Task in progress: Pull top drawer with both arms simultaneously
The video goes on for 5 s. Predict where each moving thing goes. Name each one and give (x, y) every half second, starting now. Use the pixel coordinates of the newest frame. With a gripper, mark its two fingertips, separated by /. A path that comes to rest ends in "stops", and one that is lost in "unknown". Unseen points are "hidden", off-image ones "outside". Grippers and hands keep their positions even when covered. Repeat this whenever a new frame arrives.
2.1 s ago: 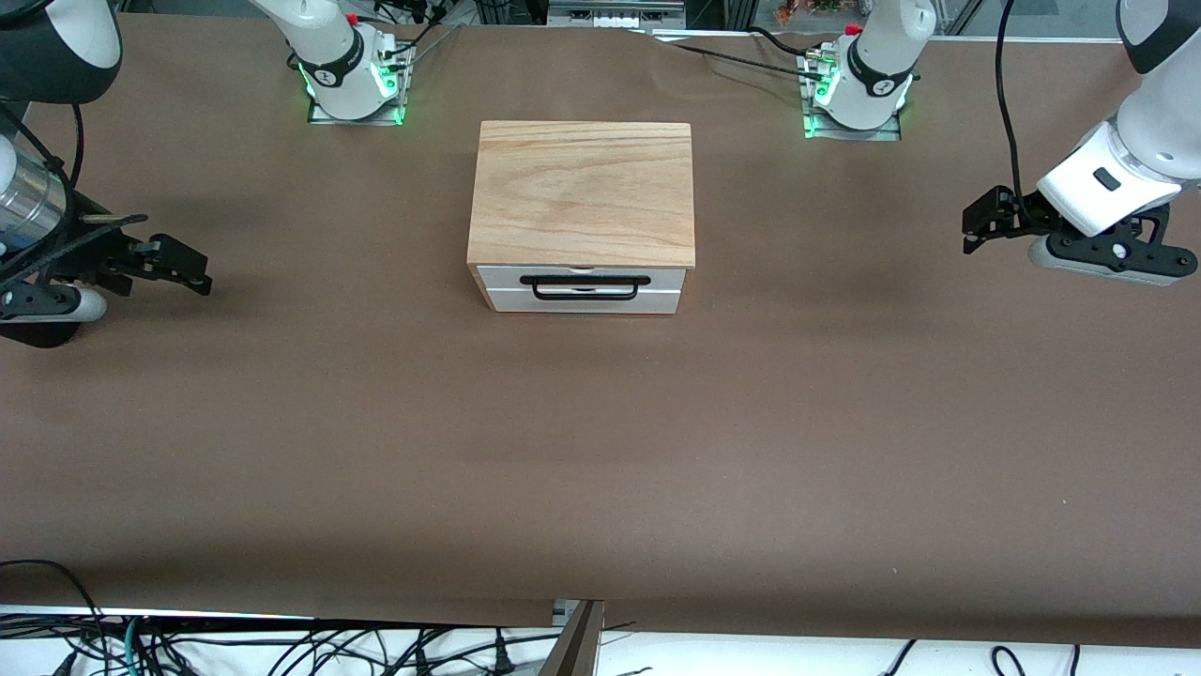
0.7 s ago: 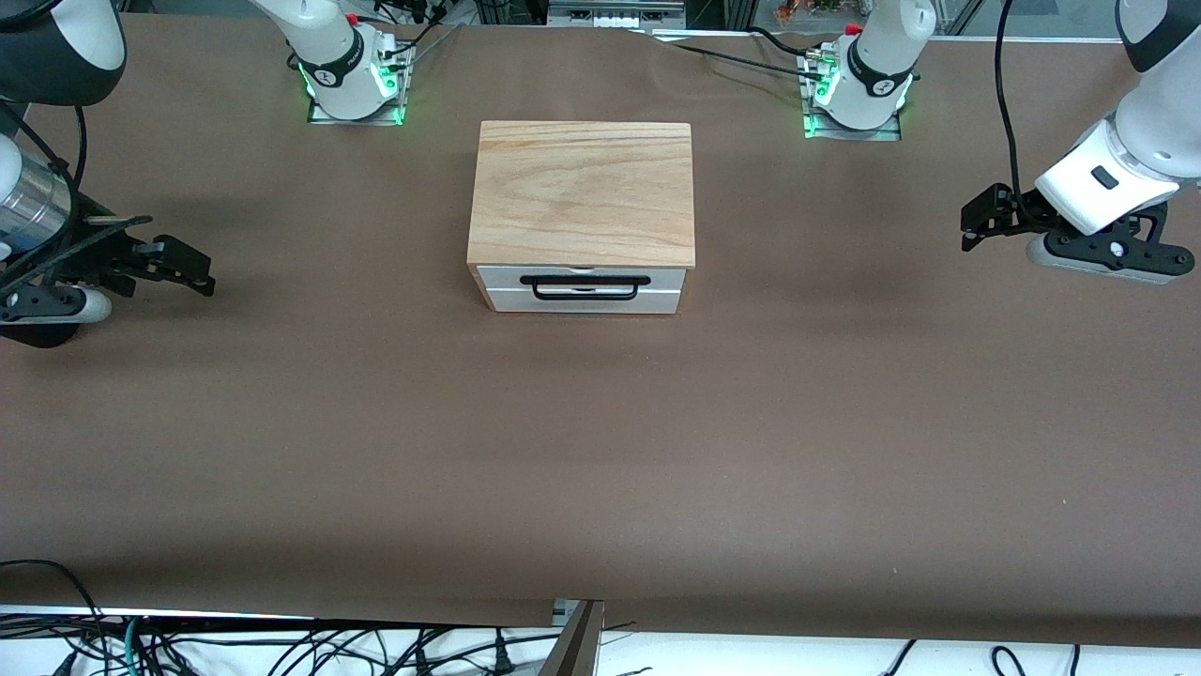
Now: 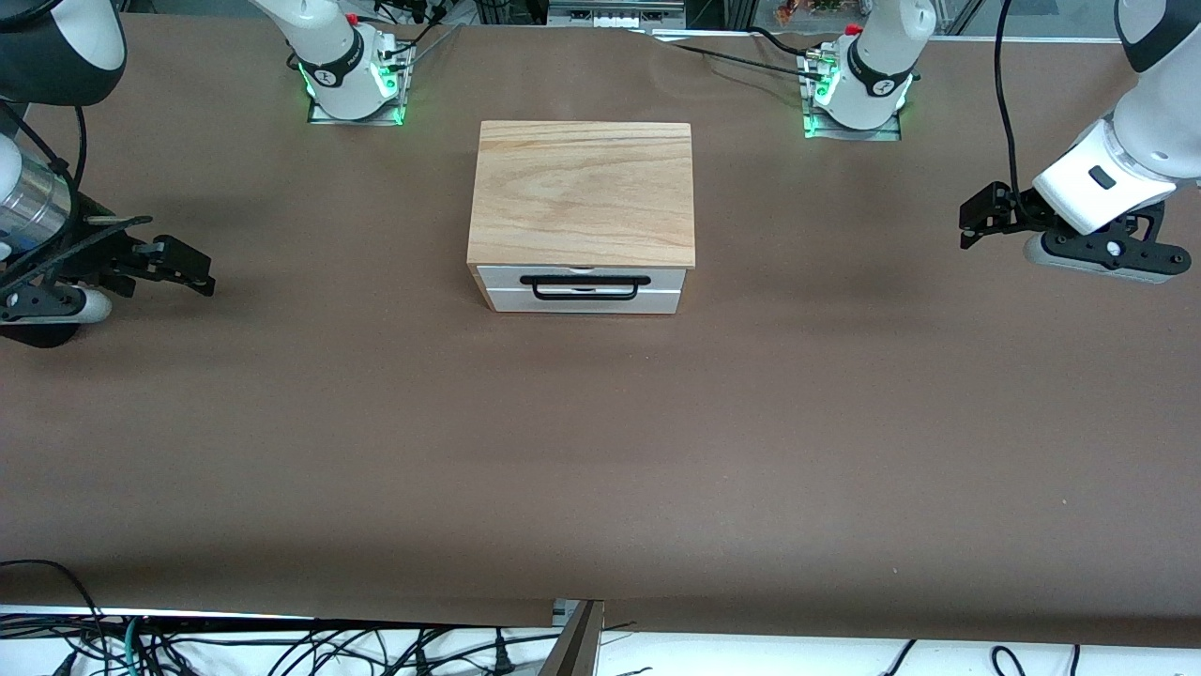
robot's left gripper: (965, 242)/(1039, 254) (959, 233)/(1033, 246) (880, 230)/(940, 250) (752, 264)/(789, 283) (680, 296)/(694, 319) (633, 289)/(636, 312) (621, 292)/(622, 301) stops
robot's right gripper: (135, 291)/(207, 289) (135, 291)/(207, 290) (150, 300)/(220, 298) (279, 321)/(327, 317) (390, 359)/(407, 354) (467, 348)/(471, 335) (515, 320)/(514, 304) (533, 298)/(526, 279) (555, 296)/(548, 279) stops

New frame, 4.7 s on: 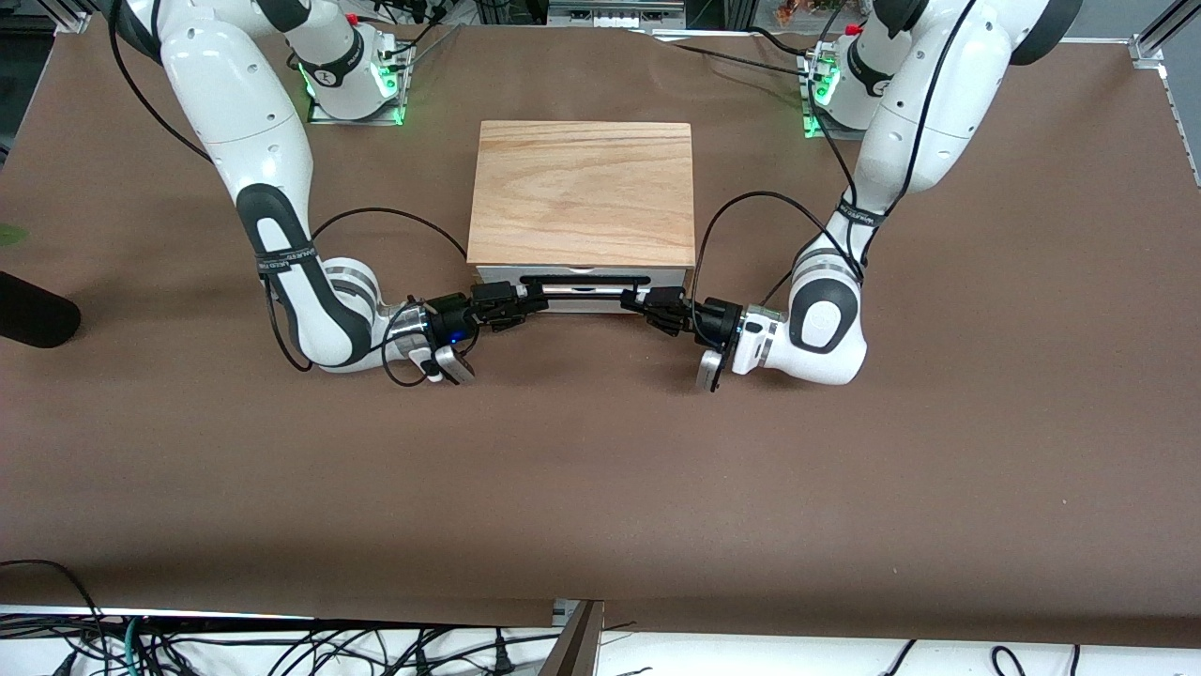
white-fronted wooden drawer with black handle: (582, 214) (582, 214) (582, 217) (582, 231) (582, 258) (582, 275) (582, 285) stops
robot's left gripper: (622, 296)/(622, 300) (621, 296)/(622, 301) (621, 296)/(622, 301) (621, 317)/(622, 320) (620, 346)/(621, 349) (619, 366)/(622, 369) (612, 352)/(621, 366) (634, 354)/(650, 381) (676, 362)/(708, 399) (787, 340)/(839, 384) (917, 312)/(992, 340)
robot's right gripper: (548, 299)/(544, 287) (549, 292)/(547, 287) (549, 292)/(547, 287) (547, 312)/(546, 308) (546, 342)/(544, 338) (545, 363)/(544, 360) (531, 406)/(529, 399) (519, 420)/(516, 406) (485, 440)/(491, 430) (456, 457)/(484, 456) (397, 460)/(448, 458)

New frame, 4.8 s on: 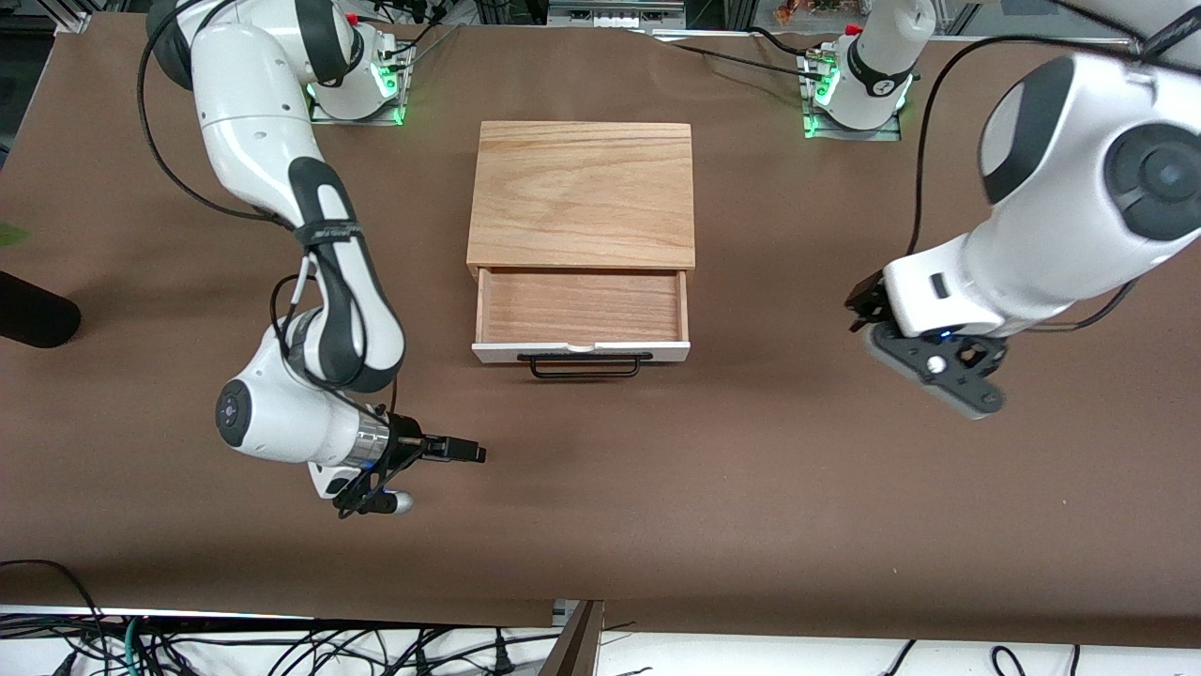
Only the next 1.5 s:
robot's left gripper: (860, 326)/(926, 366) (985, 285)/(1061, 302) (986, 257)/(1059, 271) (984, 258)/(1057, 270)
robot's right gripper: (439, 454)/(481, 456) (290, 448)/(350, 446) (147, 364)/(217, 365) (138, 300)/(207, 304)

